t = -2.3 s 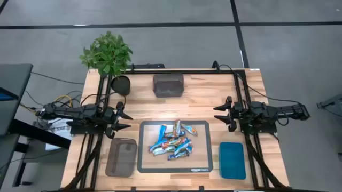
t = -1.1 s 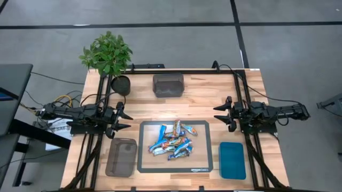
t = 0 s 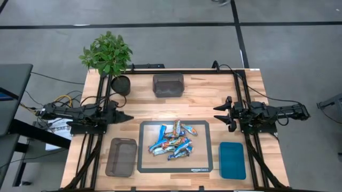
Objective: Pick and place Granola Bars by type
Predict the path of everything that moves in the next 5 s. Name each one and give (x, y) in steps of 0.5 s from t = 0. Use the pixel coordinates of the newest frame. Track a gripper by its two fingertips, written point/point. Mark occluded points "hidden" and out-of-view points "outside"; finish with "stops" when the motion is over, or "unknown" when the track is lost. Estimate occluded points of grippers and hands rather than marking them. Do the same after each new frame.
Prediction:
granola bar with blue and orange wrapper: (189, 129) (189, 129) (189, 129) (189, 129) (189, 129) (187, 125) (181, 116) (177, 97) (174, 81) (173, 84) (172, 88)
robot's left gripper: (134, 117)/(133, 117) (131, 103)/(130, 103) (137, 99)/(139, 102) (139, 101)/(143, 105) (140, 105)/(144, 109) (139, 106)/(143, 110) (139, 107)/(143, 110) (141, 103)/(145, 107) (140, 98)/(144, 101) (145, 104)/(148, 109) (147, 115)/(148, 121)
robot's right gripper: (214, 116)/(213, 109) (221, 108)/(218, 104) (214, 110)/(214, 105) (203, 119)/(205, 113) (192, 130)/(194, 124) (189, 132)/(191, 128) (183, 123)/(183, 122) (174, 85)/(174, 84) (175, 83)/(176, 82) (173, 88)/(175, 83) (184, 109)/(185, 103)

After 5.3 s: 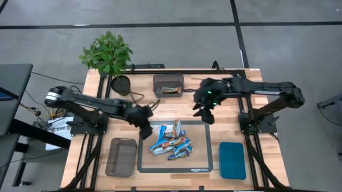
bright blue granola bar: (162, 133) (162, 133) (162, 133) (165, 124) (168, 102) (167, 84) (168, 83) (171, 85) stops
orange granola bar: (177, 129) (177, 129) (177, 129) (179, 128) (184, 128) stops
robot's left gripper: (151, 123)/(153, 128) (158, 129)/(163, 131) (161, 131)/(165, 133) (168, 124)/(168, 124) (172, 93)/(172, 93) (168, 78)/(169, 79) (173, 85)/(176, 88) (175, 118)/(176, 121) (159, 121)/(159, 124) (146, 126)/(146, 129) (144, 132)/(143, 135)
robot's right gripper: (194, 116)/(194, 110) (206, 121)/(207, 116) (209, 121)/(209, 116) (205, 113)/(205, 109) (201, 92)/(203, 88) (201, 83)/(203, 79) (200, 90)/(201, 85) (209, 115)/(209, 111) (205, 137)/(206, 132) (193, 149)/(194, 145) (186, 150)/(187, 145)

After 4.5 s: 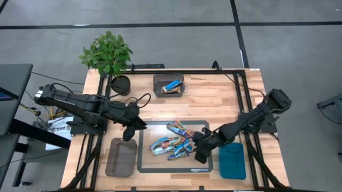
bright blue granola bar: (183, 147) (182, 146) (183, 140) (184, 133) (186, 130) (188, 136) (188, 134) (182, 108) (177, 88) (173, 77) (167, 92)
orange granola bar: (183, 147) (183, 147) (184, 141) (185, 135) (185, 132) (186, 138) (186, 146) (184, 147) stops
orange granola bar: (173, 142) (172, 142) (168, 143) (164, 144) stops
robot's left gripper: (146, 126)/(146, 129) (144, 132)/(143, 135) (143, 132)/(143, 135) (147, 132)/(147, 135) (151, 126)/(151, 129) (151, 126)/(151, 128) (152, 126)/(151, 128) (152, 124)/(152, 127) (151, 108)/(152, 110) (149, 89)/(150, 91) (148, 89)/(150, 90)
robot's right gripper: (193, 149)/(194, 145) (186, 150)/(187, 145) (186, 149)/(187, 148) (188, 150)/(188, 149) (191, 131)/(191, 130) (194, 138)/(194, 137) (200, 157)/(200, 156) (180, 127)/(180, 125) (181, 93)/(182, 92) (176, 85)/(177, 84) (173, 83)/(176, 78)

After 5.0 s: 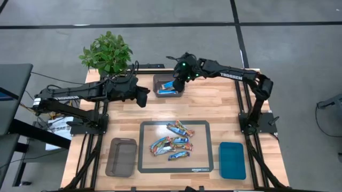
orange granola bar: (184, 129) (184, 129) (184, 129) (184, 129) (184, 129) (185, 128) (190, 130) (211, 139) (231, 149) (236, 155) (235, 162)
robot's left gripper: (148, 89)/(150, 90) (152, 95)/(153, 97) (148, 111)/(148, 113) (144, 115)/(144, 118) (143, 118)/(143, 120) (143, 118)/(143, 120) (145, 116)/(146, 119) (154, 118)/(153, 121) (164, 127)/(163, 130) (172, 129)/(171, 132) (172, 128)/(171, 131)
robot's right gripper: (173, 83)/(176, 78) (189, 102)/(190, 95) (206, 129)/(206, 123) (195, 136)/(195, 130) (190, 135)/(191, 130) (189, 133)/(190, 131) (191, 129)/(191, 129) (219, 140)/(219, 140) (241, 152)/(241, 152) (240, 155)/(240, 155) (233, 158)/(235, 154)

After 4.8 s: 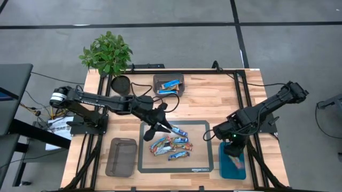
orange granola bar: (183, 147) (183, 147) (183, 147) (183, 147) (182, 147) (181, 149) (194, 152) (217, 153) (232, 154) stops
robot's left gripper: (172, 129)/(171, 132) (166, 120)/(166, 123) (156, 113)/(156, 115) (154, 113)/(155, 116) (154, 113)/(155, 115) (154, 113)/(155, 115) (155, 112)/(156, 115) (156, 112)/(156, 115) (157, 112)/(157, 114) (157, 111)/(157, 114) (153, 109)/(154, 112)
robot's right gripper: (239, 156)/(241, 153) (212, 151)/(214, 146) (193, 148)/(193, 142) (188, 152)/(189, 146) (188, 148)/(188, 148) (189, 149)/(189, 149) (193, 147)/(193, 147) (230, 150)/(230, 150) (237, 151)/(237, 151) (196, 142)/(196, 137) (177, 141)/(175, 135)

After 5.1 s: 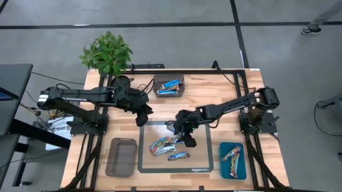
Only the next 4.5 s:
orange granola bar: (161, 145) (161, 145) (161, 144) (165, 143) (185, 140) (223, 149) (233, 155) (232, 157) stops
robot's left gripper: (152, 109)/(153, 112) (152, 109)/(153, 112) (151, 109)/(152, 112) (151, 112)/(152, 114) (159, 113)/(159, 116) (170, 122)/(169, 124) (171, 124)/(169, 126) (170, 123)/(169, 126) (155, 118)/(156, 120) (144, 113)/(145, 115)
robot's right gripper: (177, 142)/(174, 136) (168, 144)/(166, 138) (167, 143)/(165, 139) (167, 140)/(167, 139) (193, 133)/(192, 132) (233, 141)/(233, 141) (241, 153)/(241, 152) (229, 153)/(229, 146) (187, 137)/(187, 130) (171, 140)/(169, 133)

